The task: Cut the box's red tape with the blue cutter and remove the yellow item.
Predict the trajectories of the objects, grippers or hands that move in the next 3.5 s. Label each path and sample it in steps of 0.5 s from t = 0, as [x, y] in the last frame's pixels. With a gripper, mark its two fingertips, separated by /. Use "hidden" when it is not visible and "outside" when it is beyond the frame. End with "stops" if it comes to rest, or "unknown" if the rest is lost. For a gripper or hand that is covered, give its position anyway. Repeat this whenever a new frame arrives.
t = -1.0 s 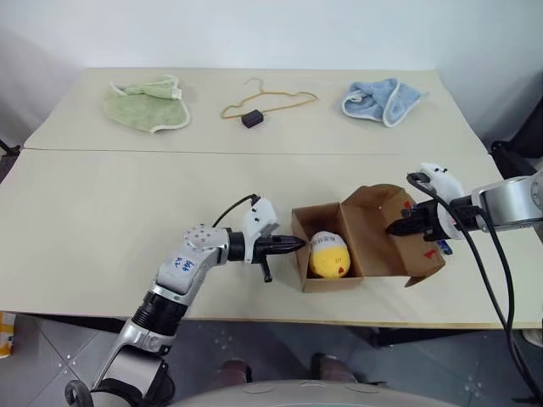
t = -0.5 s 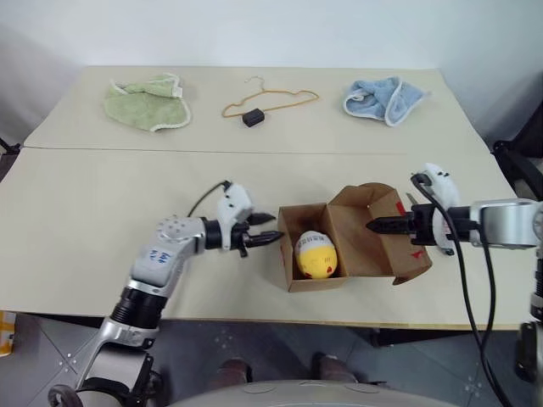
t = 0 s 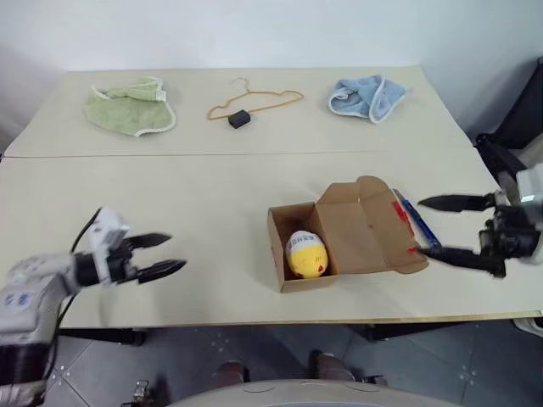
yellow and white plush toy: [306, 255] [309, 254] [311, 254] [312, 254] [292, 202] [204, 167] [114, 220] [110, 226]
brown cardboard box with red tape: [341, 237] [346, 236] [349, 236] [352, 236] [349, 232] [350, 230] [351, 230] [344, 230]
left gripper: [187, 262]/[172, 237] [213, 267]/[203, 245] [268, 263]/[265, 243] [324, 259]/[327, 241] [299, 196]/[297, 193] [205, 158]/[201, 160] [111, 226]/[97, 219] [103, 246]/[70, 232]
right gripper: [417, 203]/[417, 249] [423, 223]/[419, 276] [441, 229]/[428, 283] [460, 236]/[437, 290] [431, 221]/[411, 275] [367, 211]/[355, 265] [332, 211]/[326, 264] [343, 208]/[337, 259]

